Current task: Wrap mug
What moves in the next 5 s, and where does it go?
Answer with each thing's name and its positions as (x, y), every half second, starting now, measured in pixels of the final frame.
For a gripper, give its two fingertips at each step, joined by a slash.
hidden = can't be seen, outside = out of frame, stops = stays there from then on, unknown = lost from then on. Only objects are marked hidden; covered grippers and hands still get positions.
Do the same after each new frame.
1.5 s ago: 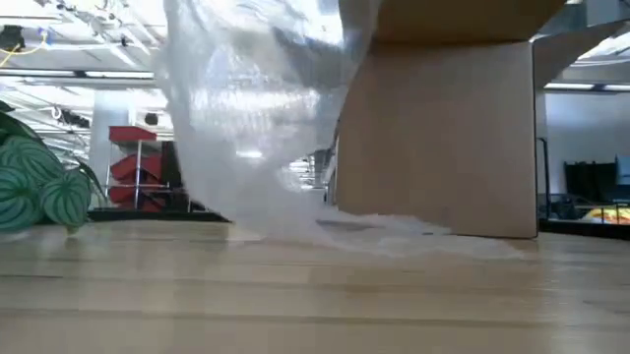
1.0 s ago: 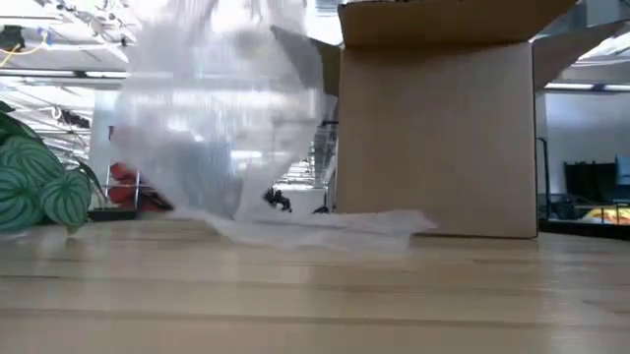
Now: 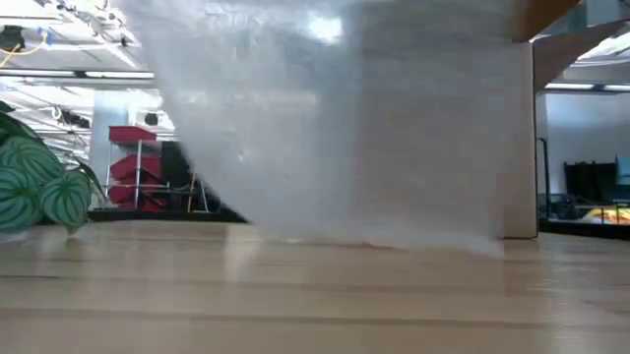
bubble wrap sheet: (330, 113) (272, 148) (215, 183) (185, 199) (172, 202) (160, 199) (198, 192) (312, 179) (370, 185) (397, 212) (419, 244)
right gripper: outside outside outside outside (573, 264)/(610, 267) (412, 274)/(435, 277) (315, 280)/(330, 282) outside outside outside outside

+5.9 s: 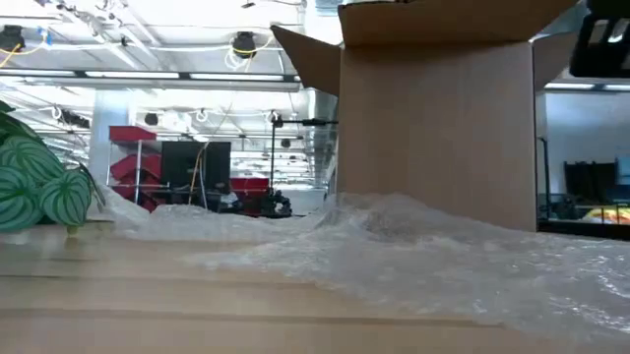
bubble wrap sheet: (423, 254) (423, 254) (423, 254) (423, 254) (420, 260) (413, 270) (387, 262) (356, 248) (351, 255) (330, 267) (309, 278)
blue and white floral mug: hidden hidden hidden hidden hidden hidden hidden hidden (192, 68) (190, 119) (189, 170)
right gripper: outside outside outside (430, 175)/(440, 173) (454, 179)/(464, 177) (494, 187)/(505, 184) (353, 221)/(365, 221) (303, 147)/(315, 147) outside outside (547, 153)/(559, 153)

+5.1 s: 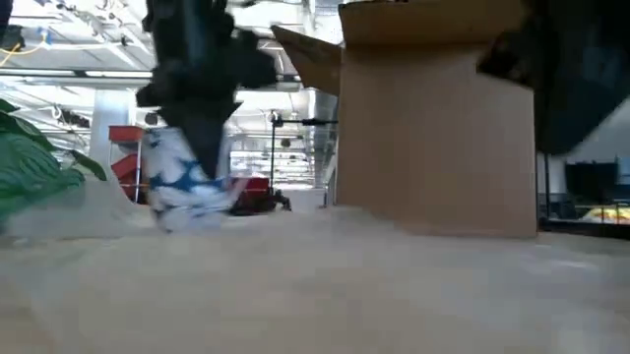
bubble wrap sheet: (305, 280) (300, 269) stops
blue and white floral mug: (189, 180) (219, 135) (250, 102) (260, 99) (263, 98) (266, 98) (270, 98) (264, 101) (254, 104) (252, 102) (235, 101)
open cardboard box: (438, 118) (438, 118) (438, 118) (438, 126) (451, 127) (465, 128) (474, 134) (490, 132) (504, 123) (506, 129) (504, 133)
left gripper: (205, 177)/(213, 180) (234, 131)/(241, 132) (270, 93)/(278, 92) (283, 87)/(291, 84) (287, 86)/(296, 83) (290, 85)/(299, 82) (294, 83)/(303, 80) (285, 87)/(293, 85) (273, 91)/(281, 90) (271, 90)/(279, 89) (254, 90)/(262, 89)
right gripper: (547, 153)/(559, 153) outside outside (435, 50)/(453, 49) (452, 61)/(461, 56) (474, 75)/(478, 67) (493, 85)/(496, 78) outside outside (539, 83)/(553, 73) (518, 116)/(532, 108)

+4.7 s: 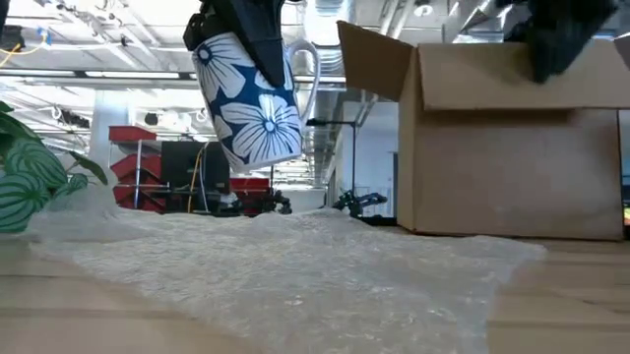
bubble wrap sheet: (300, 267) (300, 267) (300, 267) (333, 274) (373, 280) (379, 280) (387, 276) (398, 269) (404, 264) stops
blue and white floral mug: (251, 101) (224, 100) (196, 99) (189, 101) (244, 146) (250, 172) (265, 177) (278, 177) stops
left gripper: (270, 88)/(279, 88) (243, 91)/(251, 91) (217, 94)/(224, 94) (211, 97)/(218, 97) (266, 136)/(275, 135) (271, 160)/(281, 160) (262, 142)/(280, 131) (229, 129)/(250, 118) (175, 158)/(194, 160) (155, 204)/(177, 208) (157, 215)/(175, 217)
right gripper: (539, 83)/(553, 73) (503, 138)/(518, 132) (467, 193)/(483, 192) (521, 253)/(533, 253) (609, 236)/(617, 237) (623, 227)/(628, 228) (620, 207)/(628, 209) (617, 179)/(628, 182) (616, 160)/(627, 162) (614, 157)/(626, 159) (609, 151)/(623, 153)

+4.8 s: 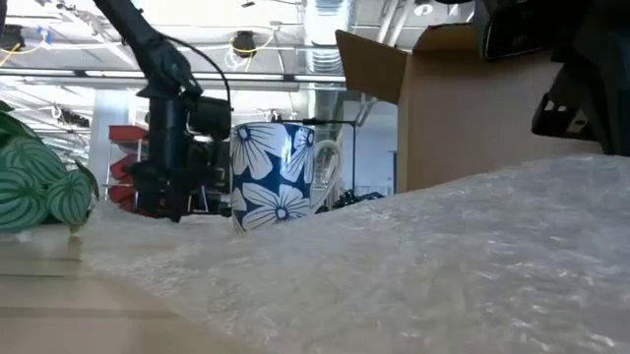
bubble wrap sheet: (404, 264) (404, 261) (372, 256) (337, 241) (325, 221) (325, 221) (325, 221) (319, 222) (313, 224) (310, 224) (297, 219)
blue and white floral mug: (278, 177) (275, 177) (274, 178) (274, 179) (274, 179) (276, 179) (274, 179) (266, 153) (257, 119) (275, 171) (272, 164)
left gripper: (151, 220)/(176, 222) (166, 207)/(172, 208) (206, 122)/(211, 123) (240, 45)/(245, 44) (269, 11)/(275, 9) (264, 11)/(270, 9) (258, 14)/(264, 12) (254, 13)/(260, 11) (250, 10)/(256, 9) (251, 5)/(257, 4) outside
right gripper: (611, 154)/(624, 156) (605, 147)/(620, 148) (557, 170)/(577, 175) (559, 144)/(578, 148) (510, 120)/(547, 114) (406, 104)/(425, 102) (351, 115)/(360, 133) (321, 102)/(329, 121) (299, 84)/(306, 100) (314, 131)/(323, 145) (307, 128)/(318, 143)

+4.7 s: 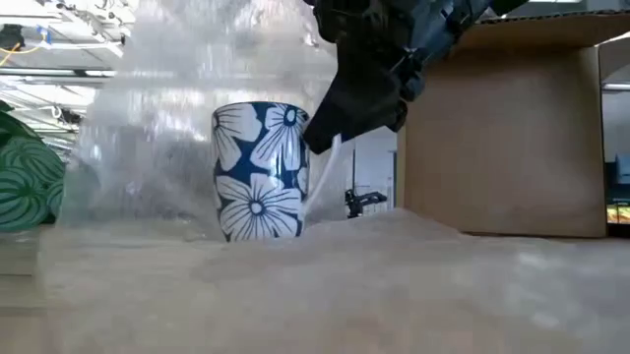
bubble wrap sheet: (295, 221) (299, 218) (297, 216) (295, 216) (298, 213) (305, 202) (308, 208) (305, 241) stops
blue and white floral mug: (266, 174) (276, 156) (285, 168) (288, 180) stops
right gripper: (305, 137)/(315, 152) (309, 122)/(320, 136) (315, 137)/(328, 150) (323, 125)/(339, 144) (337, 93)/(365, 111) (381, 74)/(421, 91) (410, 52)/(448, 68) (386, 28)/(410, 36) (349, 21)/(367, 27) (311, 15)/(325, 19) (288, 46)/(300, 49)

